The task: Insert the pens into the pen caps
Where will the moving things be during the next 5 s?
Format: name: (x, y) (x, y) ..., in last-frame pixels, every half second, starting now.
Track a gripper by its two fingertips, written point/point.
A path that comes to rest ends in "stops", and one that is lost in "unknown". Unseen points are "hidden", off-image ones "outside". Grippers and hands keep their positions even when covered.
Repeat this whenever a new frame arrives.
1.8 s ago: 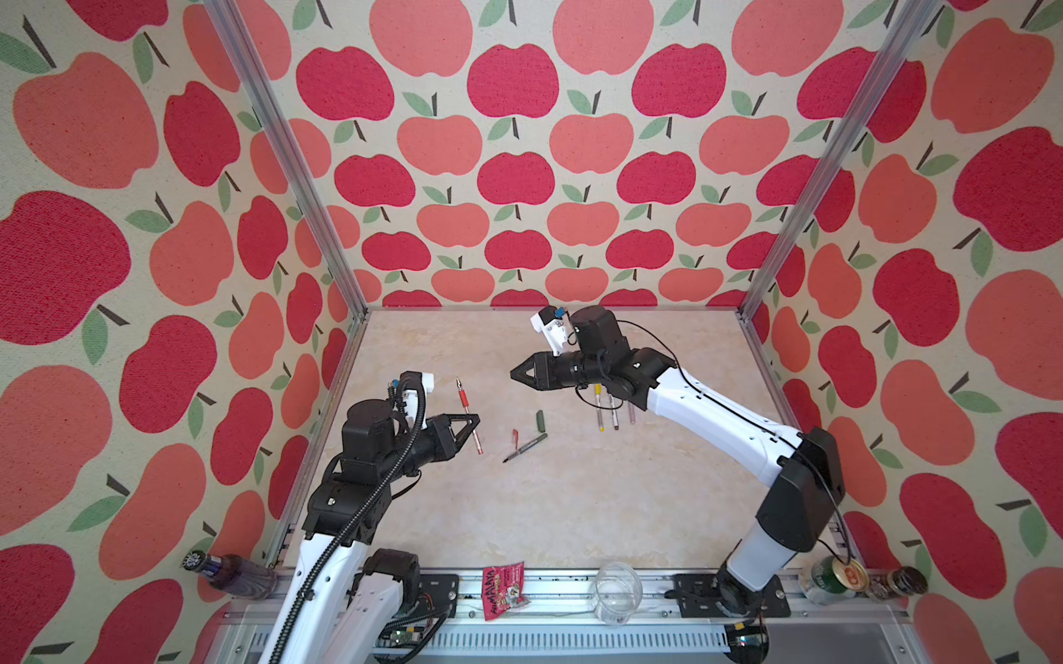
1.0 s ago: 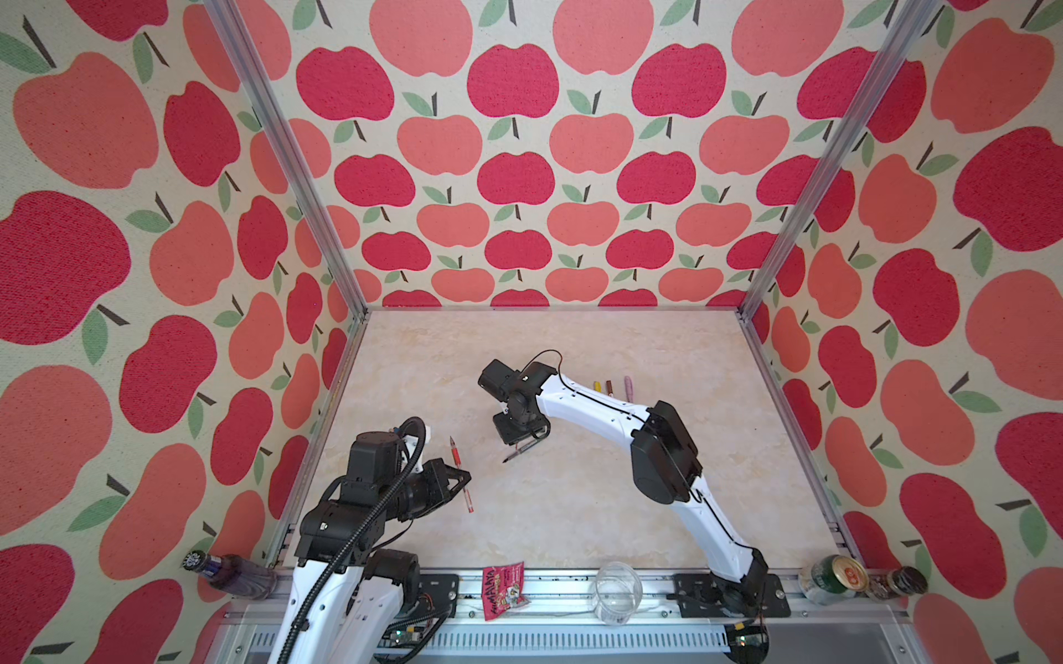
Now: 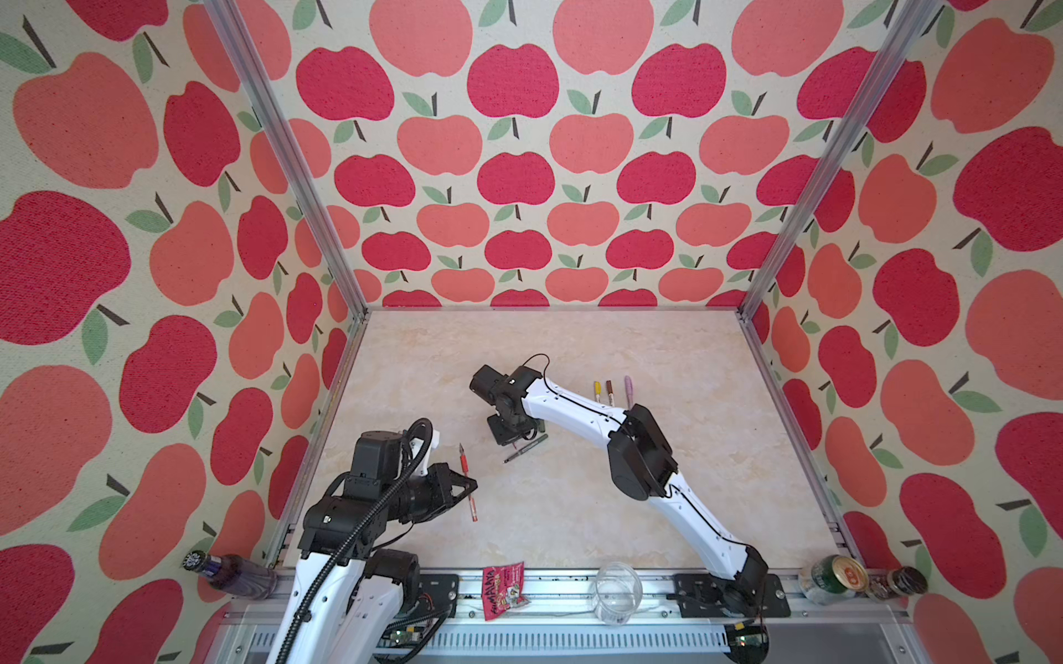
red pen: (468, 481) (471, 481) (495, 477) (517, 455) (528, 439) (536, 427) stops
translucent red pen cap: (515, 438) hidden hidden (536, 383) (535, 382) (533, 380) (533, 380) (532, 382) stops
robot's left gripper: (473, 487)/(475, 485) (476, 486)/(478, 485) (499, 481)/(502, 480) (520, 461)/(523, 461) (536, 442)/(539, 442) (540, 434)/(543, 434) (541, 433)/(543, 433) (540, 431)/(543, 431) stops
robot's right gripper: (510, 437)/(514, 435) (511, 428)/(515, 427) (524, 383)/(527, 382) (536, 379)/(539, 379) (539, 374)/(541, 374) (533, 377)/(536, 377) (532, 377)/(535, 377) (531, 378)/(534, 379) (531, 379)/(534, 380) (530, 383)/(533, 383) (525, 386)/(528, 386)

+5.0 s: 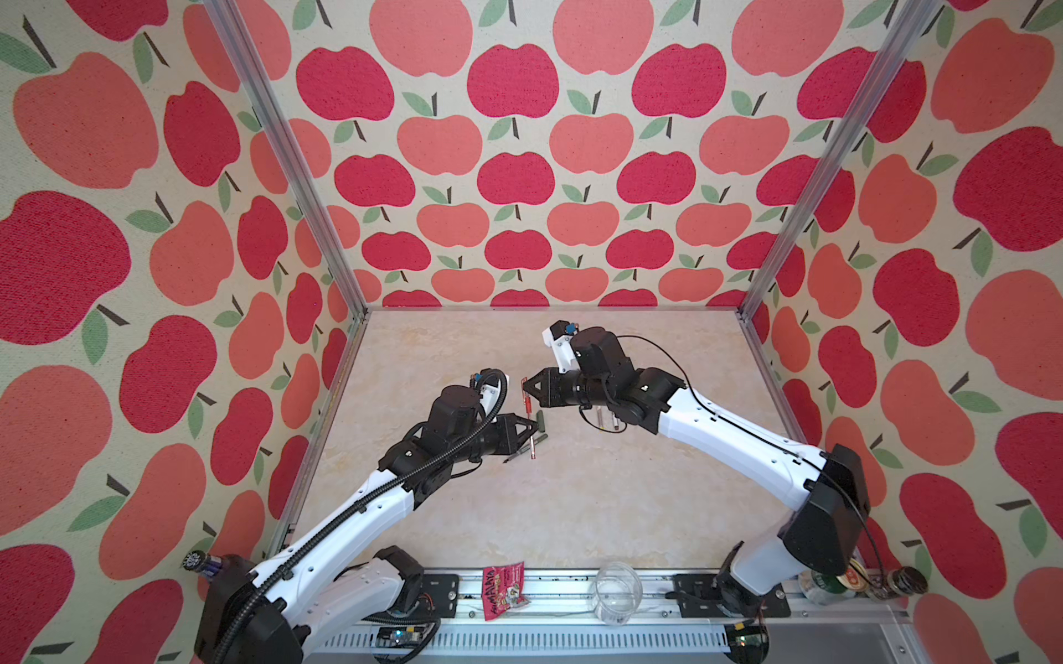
red pen: (530, 422) (524, 420) (528, 431) (531, 436) (532, 438) (531, 431) (526, 416) (523, 398) (518, 390) stops
translucent red pen cap: (527, 388) (521, 386) (528, 395) (533, 400) (535, 402) (533, 395) (528, 379) (524, 361) (520, 354) stops
robot's left gripper: (534, 426)/(536, 425) (527, 422)/(530, 423) (534, 442)/(536, 443) (537, 442)/(539, 443) (538, 442)/(540, 443) (538, 438)/(540, 439) (529, 416)/(531, 417) (528, 400)/(530, 401) (523, 390)/(525, 391) stops
robot's right gripper: (525, 386)/(527, 386) (525, 384)/(537, 383) (547, 377)/(557, 372) (540, 389)/(548, 386) (531, 399)/(534, 398) (530, 397)/(531, 396) (523, 379)/(524, 378) (519, 364)/(521, 363) (515, 358)/(516, 357) stops

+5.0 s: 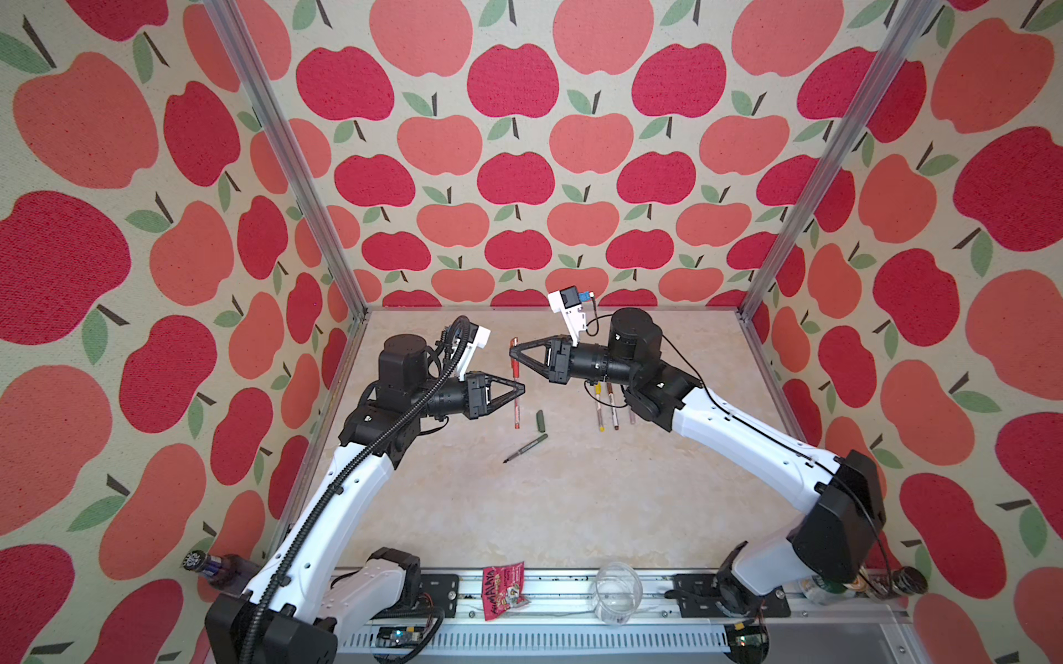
red pen: (517, 387) (521, 392) (550, 400) (578, 405) stops
translucent red pen cap: (513, 350) (516, 358) (545, 369) hidden hidden hidden hidden hidden hidden hidden (581, 383)
robot's left gripper: (521, 386)/(522, 386) (523, 395)/(525, 396) (554, 401)/(556, 401) (578, 407)/(581, 406) (583, 412)/(586, 411) (585, 407)/(588, 407) (580, 407)/(583, 407) (580, 407)/(584, 406) (580, 407)/(585, 406) (582, 404)/(591, 403) (578, 358)/(591, 357)
robot's right gripper: (511, 354)/(512, 354) (519, 361)/(523, 361) (615, 349)/(626, 349) (679, 381)/(695, 385) (682, 396)/(698, 400) (680, 400)/(695, 405) stops

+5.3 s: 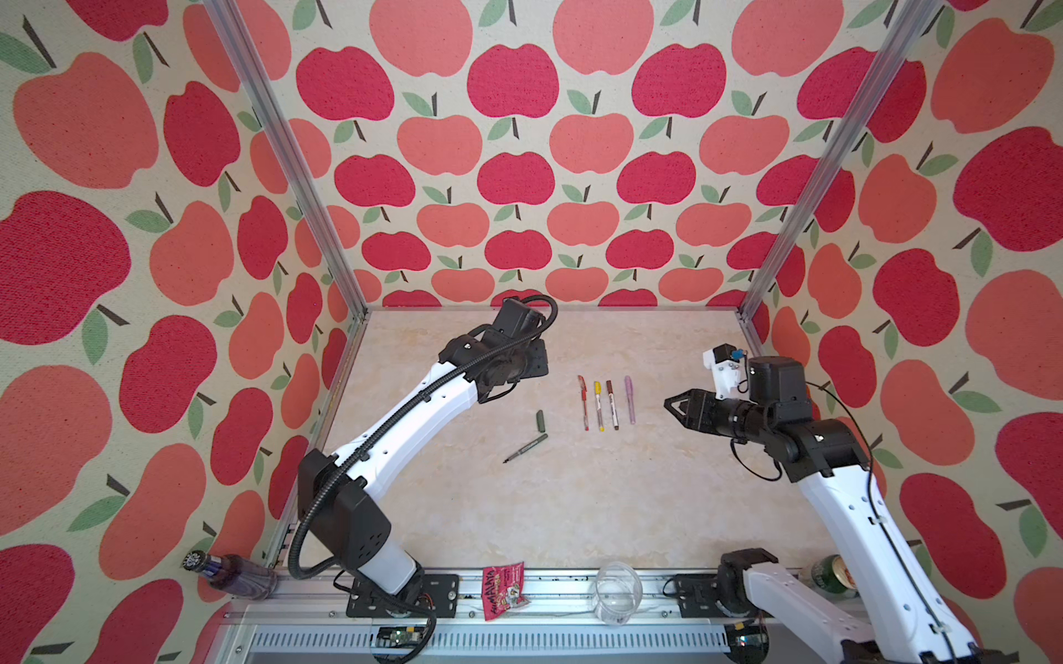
green pen: (525, 448) (525, 448) (525, 448) (525, 448) (526, 450) (528, 454) (524, 450) (510, 396) (496, 385) (492, 389) (485, 390)
robot's left gripper: (527, 361)/(544, 359) (463, 409)/(494, 398) (455, 431)/(482, 414) (427, 455)/(450, 430) (428, 459)/(451, 432) (429, 458)/(451, 431) (431, 453)/(454, 428) (471, 415)/(491, 407) (495, 406)/(511, 405) (496, 401)/(503, 400) (492, 400)/(494, 399)
robot's right gripper: (666, 403)/(681, 406) (613, 408)/(630, 408) (550, 402)/(567, 397) (511, 454)/(522, 436) (515, 463)/(523, 444) (521, 457)/(525, 450) (516, 454)/(518, 451) (508, 380)/(510, 380) (493, 375)/(495, 375) (487, 380)/(489, 380) (488, 386)/(495, 386)

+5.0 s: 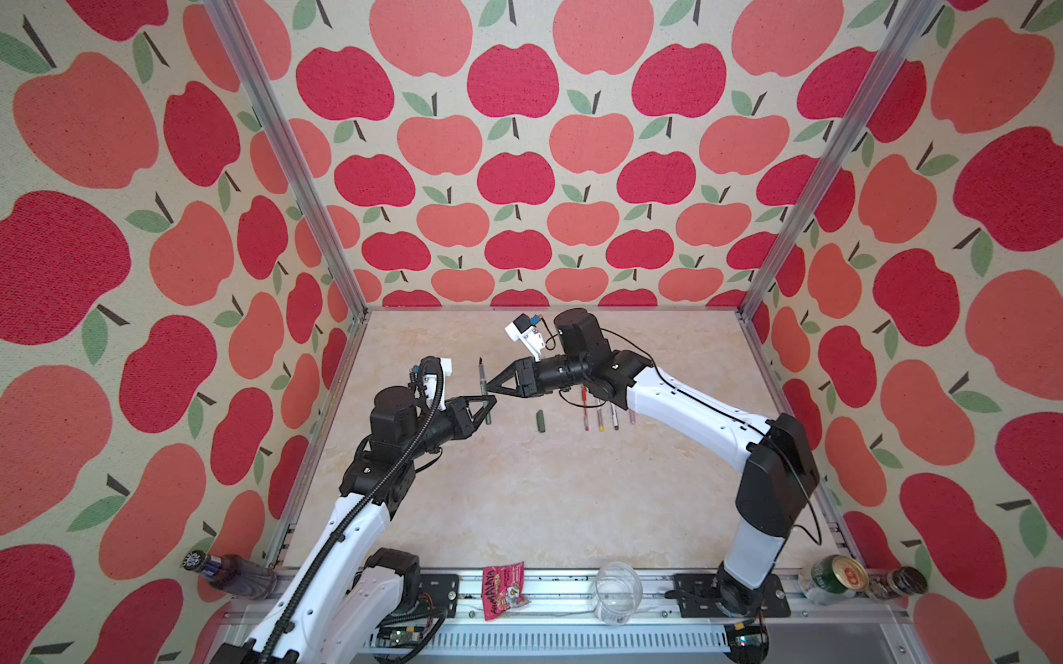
green pen: (485, 390) (473, 408) (472, 412) (473, 415) (473, 415) (494, 425) (520, 428) (529, 423) stops
green pen cap: (540, 422) (540, 422) hidden hidden hidden hidden (545, 370) (538, 370) (536, 372) stops
robot's left gripper: (492, 400)/(494, 399) (478, 417)/(481, 416) (479, 424)/(482, 422) (480, 424)/(482, 423) (480, 424)/(482, 423) (496, 433)/(499, 432) (525, 441)/(527, 441) (534, 433)/(537, 432) stops
robot's right gripper: (488, 386)/(495, 386) (532, 389)/(545, 387) (538, 420)/(553, 414) (540, 425)/(550, 420) (542, 424)/(548, 422) (546, 402)/(551, 400) (546, 370)/(550, 370) (536, 370)/(540, 371) stops

